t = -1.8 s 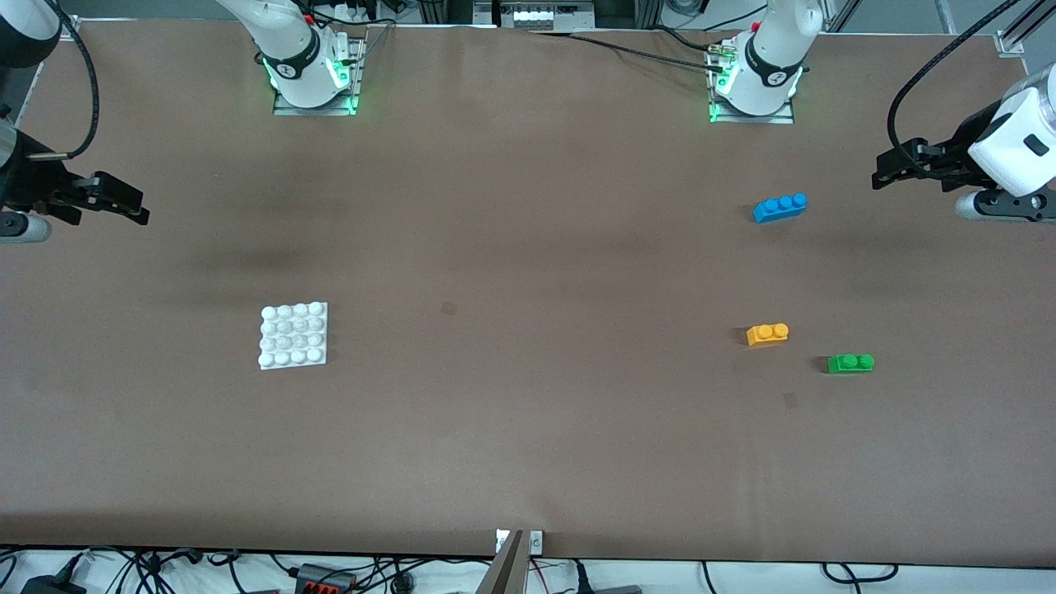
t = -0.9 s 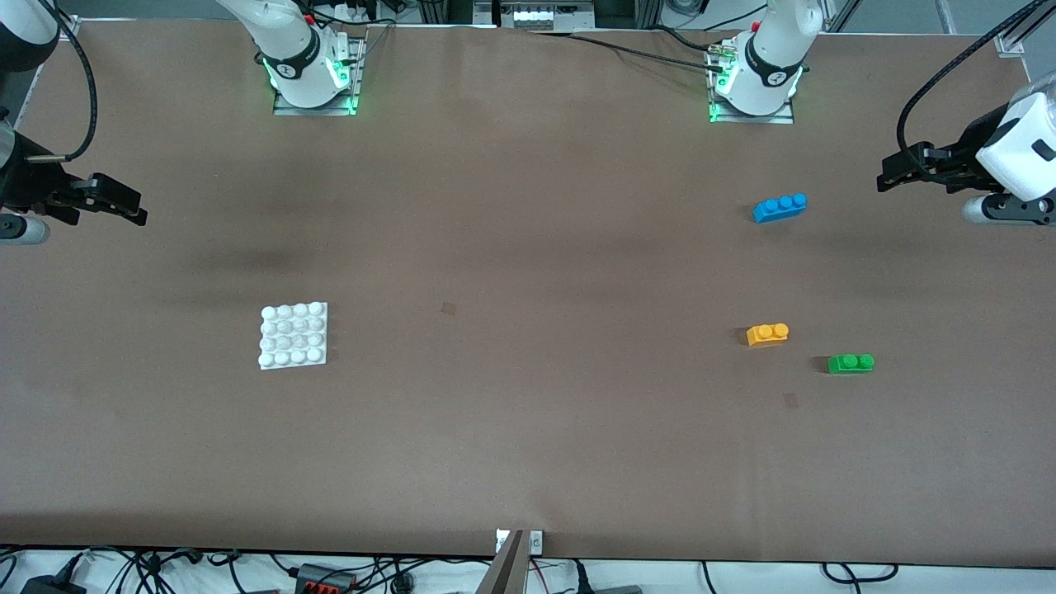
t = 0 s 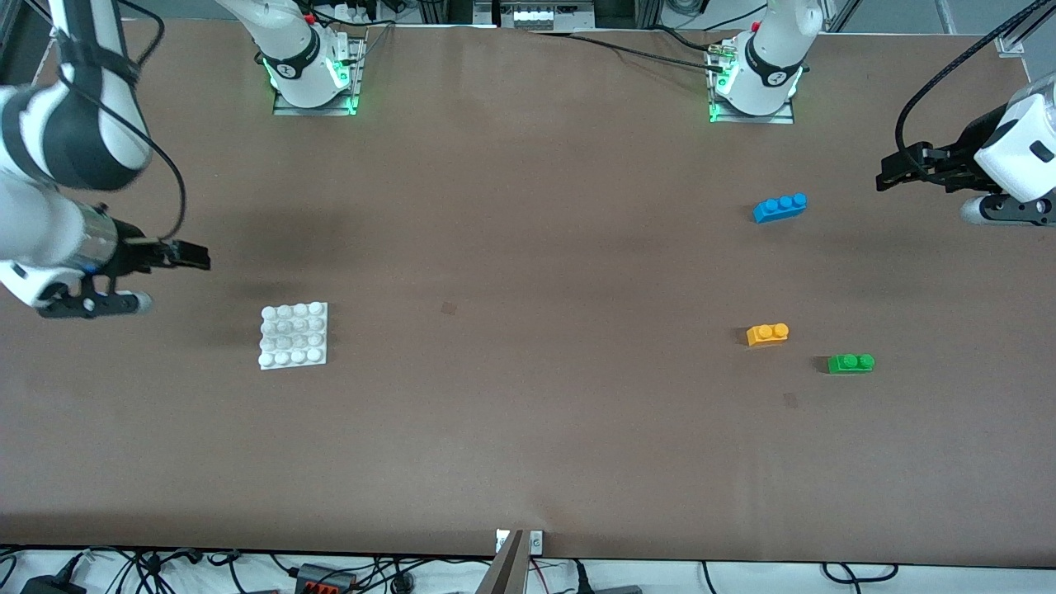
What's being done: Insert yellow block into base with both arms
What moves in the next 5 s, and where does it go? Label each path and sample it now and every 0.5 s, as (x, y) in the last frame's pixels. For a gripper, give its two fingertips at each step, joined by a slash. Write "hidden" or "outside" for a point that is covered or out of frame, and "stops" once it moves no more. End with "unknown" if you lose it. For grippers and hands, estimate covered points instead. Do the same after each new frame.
white studded base: (294, 335) (294, 335) (294, 335) (292, 335) (290, 335) (297, 335) (382, 324) (464, 313) (514, 306) (540, 302) (541, 303)
robot's left gripper: (880, 185)/(943, 187) (879, 184)/(942, 186) (878, 182)/(941, 184) (876, 182)/(940, 184) (875, 182)/(939, 184) (875, 182)/(939, 184) (875, 182)/(939, 184) (872, 185)/(935, 188) (857, 207)/(916, 216) (824, 253)/(862, 293) (769, 280)/(792, 326)
robot's right gripper: (148, 265)/(203, 262) (204, 314)/(251, 312) (238, 326)/(279, 324) (245, 333)/(285, 331) (257, 337)/(285, 334) (262, 338)/(289, 334) (346, 330)/(373, 327) (436, 309)/(463, 308) (486, 304)/(513, 305) (509, 300)/(537, 300) (515, 303)/(557, 302)

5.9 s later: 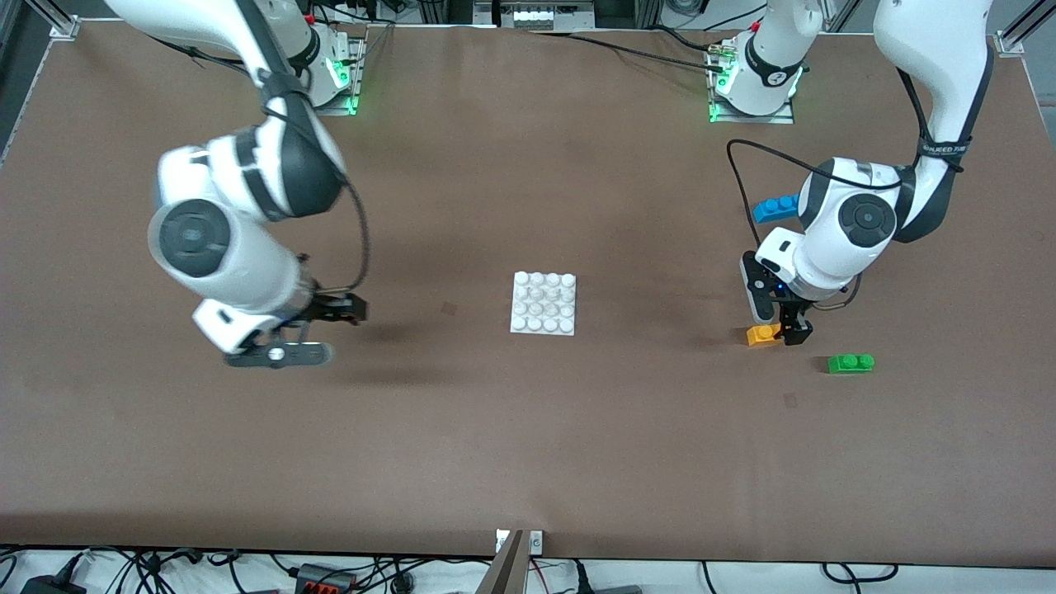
yellow block: (767, 335) (767, 335) (767, 335) (767, 335) (767, 336) hidden hidden hidden (617, 286) (578, 287) (552, 289)
robot's left gripper: (765, 295)/(778, 337) (764, 306)/(777, 347) (761, 315)/(773, 356) (761, 316)/(774, 357) (763, 324)/(772, 352) (756, 331)/(760, 347) (751, 328)/(755, 343) (694, 298)/(699, 314) (600, 272)/(602, 288) (558, 270)/(560, 286) (552, 281)/(554, 297)
robot's right gripper: (293, 320)/(349, 318) (158, 274)/(222, 267) (138, 253)/(200, 247) (143, 263)/(205, 256) (124, 253)/(185, 246) (61, 209)/(124, 207) (66, 215)/(129, 212) (67, 215)/(130, 212) (70, 215)/(133, 212) stops

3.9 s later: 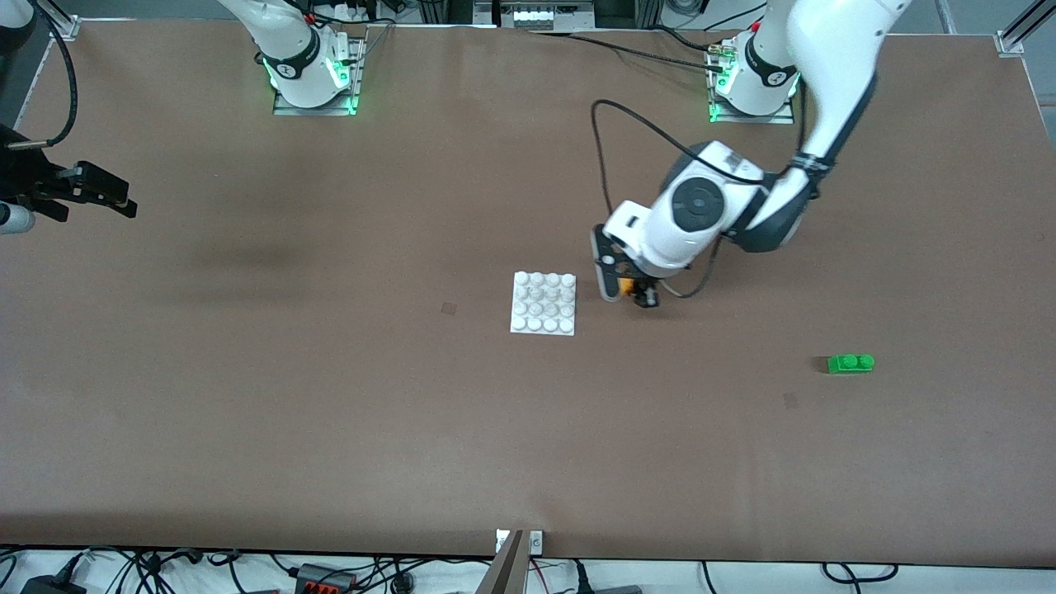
yellow block: (629, 285) (589, 286) (553, 287) (551, 292) stops
robot's left gripper: (626, 276)/(629, 293) (565, 266)/(567, 282) (554, 279)/(555, 295) (549, 281)/(551, 297) (543, 286)/(545, 301) stops

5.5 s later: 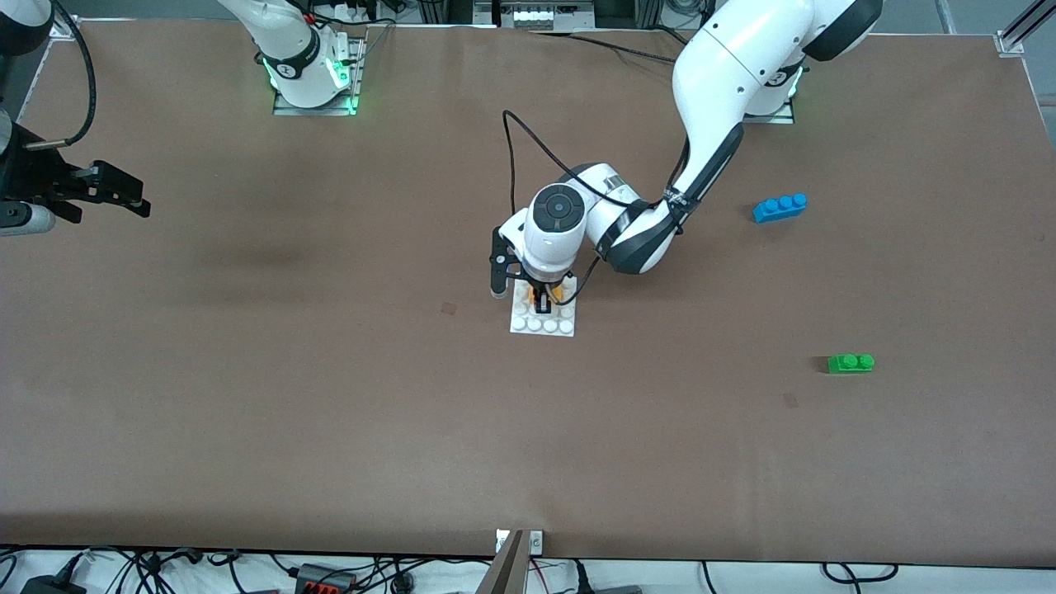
robot's left gripper: (538, 287)/(538, 302) (539, 286)/(539, 301) (543, 278)/(543, 303) (551, 264)/(552, 306) (592, 276)/(601, 323) (661, 286)/(678, 334) (713, 282)/(735, 331) (769, 289)/(802, 334) (813, 254)/(866, 285) (865, 216)/(927, 233) (870, 203)/(932, 196)

